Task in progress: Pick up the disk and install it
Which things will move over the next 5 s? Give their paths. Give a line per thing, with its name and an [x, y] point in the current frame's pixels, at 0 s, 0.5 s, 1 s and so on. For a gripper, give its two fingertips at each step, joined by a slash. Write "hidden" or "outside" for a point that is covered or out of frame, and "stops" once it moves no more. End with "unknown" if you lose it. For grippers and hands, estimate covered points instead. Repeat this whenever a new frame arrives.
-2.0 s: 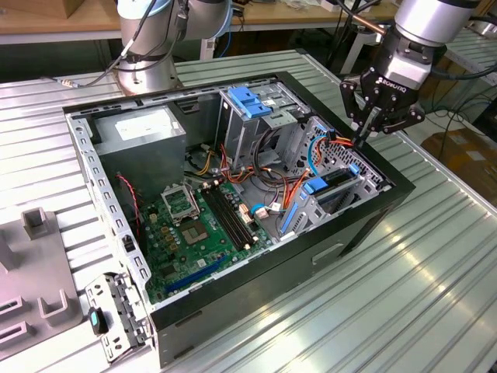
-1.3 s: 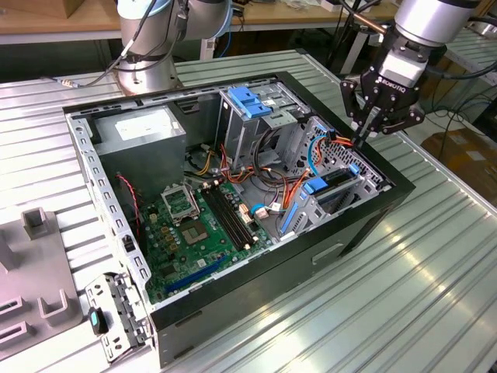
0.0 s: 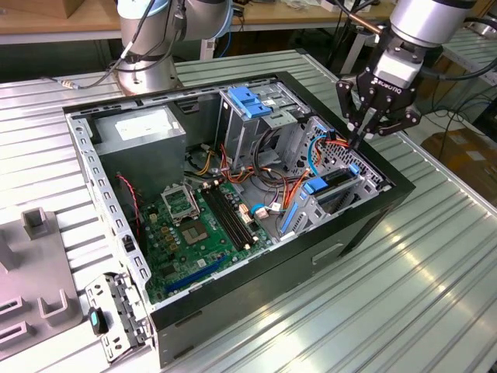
multicoloured power cable with black connector: [341, 143] [341, 143] [341, 142] [341, 142] [340, 142] [339, 142] [337, 144] [334, 146] [332, 148] [332, 154] [332, 157]
gripper: [353, 140]/[356, 142] [353, 141]/[356, 143] [353, 141]/[356, 143] [353, 141]/[356, 144] [353, 141]/[356, 144] [350, 143]/[353, 145] [348, 144]/[351, 147] [346, 148]/[349, 150] [344, 151]/[347, 153] [345, 156]/[347, 159] [345, 162]/[348, 165]

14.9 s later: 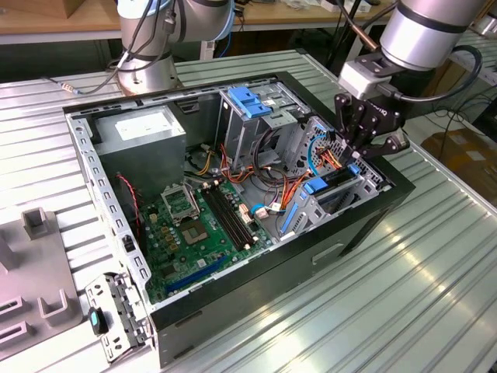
gripper: [348, 160]/[348, 160] [347, 161]/[347, 161] [346, 161]/[346, 161] [347, 160]/[347, 160] [353, 149]/[353, 150] [352, 147]/[353, 147] [352, 147]/[352, 147] [352, 146]/[353, 146] [356, 140]/[356, 140] [352, 138]/[353, 139] [344, 130]/[344, 131]

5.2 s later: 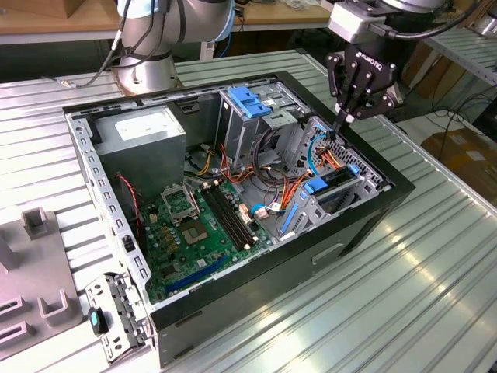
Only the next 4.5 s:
gripper: [341, 128]/[341, 128] [339, 127]/[339, 127] [338, 127]/[339, 127] [338, 127]/[339, 127] [335, 125]/[341, 131] stops

